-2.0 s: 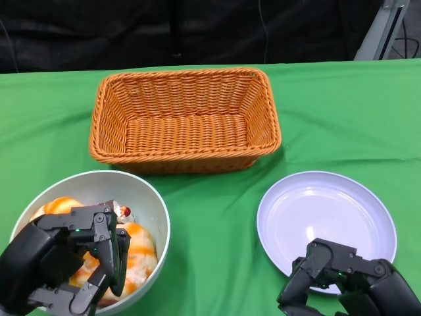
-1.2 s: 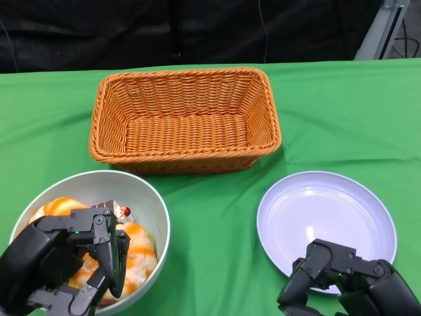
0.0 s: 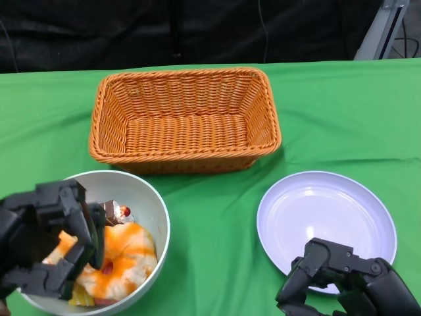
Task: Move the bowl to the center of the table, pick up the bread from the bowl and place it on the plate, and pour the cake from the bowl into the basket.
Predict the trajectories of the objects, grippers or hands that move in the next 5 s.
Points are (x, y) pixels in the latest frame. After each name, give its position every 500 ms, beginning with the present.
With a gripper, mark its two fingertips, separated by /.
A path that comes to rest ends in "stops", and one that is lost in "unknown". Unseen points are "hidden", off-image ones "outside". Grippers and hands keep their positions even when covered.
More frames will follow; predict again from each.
pale grey-blue bowl: (89, 244) (89, 244) (89, 244) (89, 244) (89, 244) (89, 244) (89, 244) (89, 244) (92, 244) (107, 244) (128, 244)
plump orange-striped ring bread: (62, 239) (62, 239) (62, 239) (62, 239) (62, 239) (62, 239) (62, 239) (62, 239) (64, 240) (78, 243) (99, 244)
orange-striped ring bread: (114, 261) (114, 261) (114, 261) (114, 261) (114, 261) (114, 261) (114, 261) (114, 261) (117, 261) (133, 261) (153, 261)
brown striped cake: (109, 219) (109, 219) (109, 219) (109, 219) (109, 219) (109, 219) (109, 219) (109, 219) (111, 219) (124, 219) (139, 219)
yellow striped cake: (80, 286) (80, 286) (80, 286) (80, 286) (80, 286) (80, 286) (80, 286) (80, 286) (83, 286) (99, 287) (119, 288)
salmon-pink striped cake: (107, 283) (107, 283) (107, 283) (107, 283) (107, 283) (107, 283) (107, 283) (107, 283) (110, 283) (126, 284) (147, 283)
left black gripper: (91, 240)/(94, 251) (84, 226)/(90, 178) (54, 189)/(49, 126) (41, 188)/(28, 128) (35, 194)/(19, 151) (31, 195)/(13, 159) (29, 204)/(11, 181) (32, 205)/(20, 193) (36, 200)/(35, 211) (37, 196)/(51, 214) (48, 196)/(69, 216)
right black gripper: (278, 305)/(277, 300) (276, 305)/(275, 300) (272, 307)/(271, 301) (270, 306)/(270, 300) (269, 305)/(268, 299) (268, 304)/(267, 298) (264, 301)/(263, 295) (261, 301)/(261, 295) (259, 300)/(259, 295) stops

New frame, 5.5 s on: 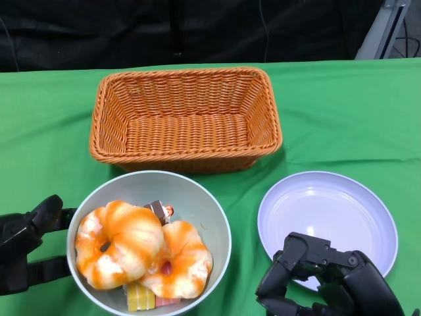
pale grey-blue bowl: (149, 244) (185, 248) (193, 249) (180, 249) (180, 250) (180, 250) (180, 250) (180, 250) (180, 250) (176, 248) (169, 245)
plump orange-striped ring bread: (119, 245) (154, 253) (164, 256) (154, 262) (153, 262) (153, 262) (153, 262) (153, 262) (153, 262) (151, 262) (145, 262)
orange-striped ring bread: (172, 260) (206, 262) (213, 263) (205, 265) (205, 265) (205, 265) (205, 265) (205, 265) (205, 265) (203, 262) (198, 256)
brown striped cake: (155, 219) (183, 221) (190, 222) (182, 224) (182, 224) (182, 224) (182, 224) (182, 224) hidden hidden (178, 223)
yellow striped cake: (139, 288) (176, 293) (185, 295) (176, 294) (175, 294) (175, 294) (175, 294) (175, 294) (175, 294) (175, 293) (177, 289)
salmon-pink striped cake: (167, 283) (202, 285) (211, 286) (203, 286) (202, 286) (202, 286) (202, 286) (202, 286) (202, 286) (202, 285) (204, 279)
left black gripper: (59, 196)/(87, 217) (82, 205)/(125, 226) (91, 208)/(127, 216) (94, 215)/(79, 165) (79, 199)/(93, 178) (66, 191)/(83, 191) (62, 187)/(76, 190) (64, 188)/(77, 191) (60, 184)/(73, 187) (53, 176)/(68, 178) (51, 174)/(69, 176)
right black gripper: (257, 300)/(257, 294) (257, 300)/(257, 294) (258, 300)/(258, 294) (260, 301)/(260, 295) (274, 303)/(274, 297) (286, 297)/(274, 271) (263, 295)/(224, 235) (222, 282)/(172, 220) (194, 285)/(140, 233) (182, 293)/(126, 249) (171, 291)/(117, 252)

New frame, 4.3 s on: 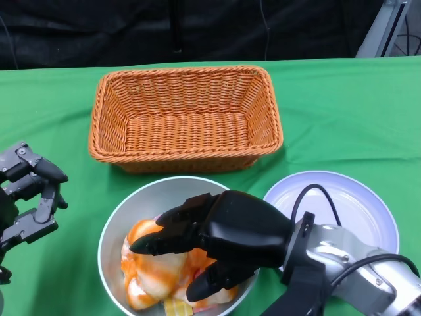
pale grey-blue bowl: (180, 250) (170, 247) (168, 242) (171, 246) (176, 248) stops
plump orange-striped ring bread: (153, 262) (147, 261) (143, 262) (147, 261) (153, 236) (152, 222) (205, 216) (271, 213) (302, 207) (304, 209) (295, 217)
orange-striped ring bread: (205, 265) (200, 259) (195, 251) (199, 258) (200, 263) stops
yellow striped cake: (175, 294) (175, 292) (180, 286) (175, 291) stops
salmon-pink striped cake: (202, 286) (202, 282) (207, 274) (202, 280) stops
left black gripper: (54, 178)/(68, 180) (51, 172)/(68, 174) (51, 176)/(69, 178) (49, 178)/(68, 181) (51, 180)/(70, 183) (51, 180)/(69, 184) (50, 180)/(66, 183) (48, 179)/(63, 181) (46, 179)/(60, 181) (42, 176)/(57, 178) (40, 174)/(56, 176)
right black gripper: (187, 296)/(130, 248) (176, 290)/(120, 250) (164, 291)/(112, 254) (159, 286)/(117, 261) (155, 266)/(121, 240) (161, 253)/(131, 223) (215, 250)/(192, 214) (281, 248)/(266, 208) (306, 239)/(296, 202) (303, 233)/(292, 200) (292, 240)/(279, 209)

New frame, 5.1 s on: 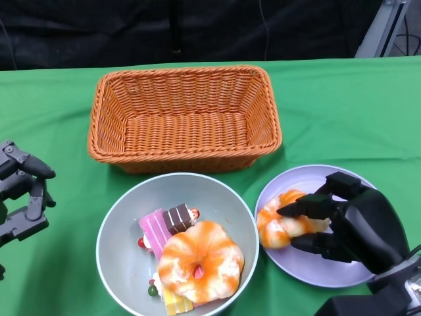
plump orange-striped ring bread: (293, 219) (288, 224) (282, 230) (283, 230) (283, 230) (283, 230) hidden hidden (283, 230) stops
lavender plate: (324, 226) (324, 223) (310, 229) stops
left black gripper: (40, 174)/(55, 175) (40, 174)/(55, 176) (38, 178)/(53, 179) (38, 178)/(53, 179) (44, 179)/(59, 180) (48, 179)/(63, 181) (49, 179)/(64, 181) stops
right black gripper: (290, 242)/(276, 211) (295, 256)/(272, 217) (305, 286)/(272, 200) (285, 261)/(270, 167) (237, 276)/(211, 183) (203, 284)/(171, 197) (198, 281)/(167, 207) (200, 278)/(169, 208) (202, 278)/(174, 216) (197, 275)/(171, 220) (192, 271)/(168, 225)

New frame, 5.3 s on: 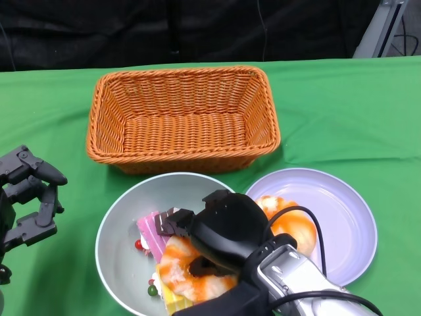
orange-striped ring bread: (201, 264) (201, 259) (200, 253) (197, 246) (191, 237) (190, 228) (205, 221) (241, 198) (290, 195) (323, 200) (336, 203)
brown striped cake: (173, 226) (173, 224) (173, 222) (170, 215) (164, 207) hidden hidden (185, 215) stops
magenta striped cake: (154, 236) (153, 235) (152, 233) (149, 228) (148, 224) (164, 229) stops
yellow striped cake: (173, 290) (174, 285) (174, 280) stops
right black gripper: (189, 269)/(166, 227) (189, 263)/(165, 226) (188, 256)/(165, 223) (185, 247)/(164, 213) (180, 236)/(159, 199) (182, 227)/(160, 187) (197, 220)/(175, 178) (232, 193)/(213, 149) (280, 191)/(267, 149) (311, 196)/(303, 159) (324, 199)/(318, 165)

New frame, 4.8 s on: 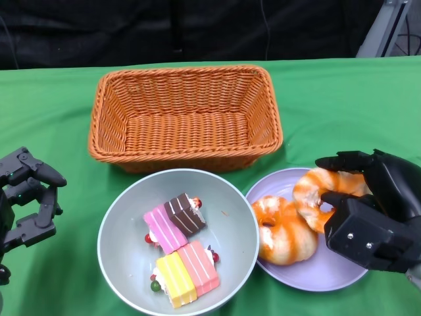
orange-striped ring bread: (334, 200) (338, 206) (335, 210) (334, 208) (332, 209) stops
left black gripper: (52, 182)/(66, 184) (52, 182)/(66, 184) (52, 182)/(66, 184) (52, 182)/(66, 184) (52, 182)/(65, 184) (52, 183)/(65, 184) (53, 184)/(66, 184) (89, 224)/(103, 188) (93, 309)/(140, 251) (99, 313)/(142, 282) (112, 310)/(156, 281)
right black gripper: (320, 197)/(315, 162) (326, 202)/(321, 169) (323, 208)/(318, 170) (321, 210)/(323, 155) (317, 209)/(317, 147) (304, 216)/(297, 162) (290, 223)/(276, 178) (293, 220)/(280, 211) (290, 215)/(282, 209) stops

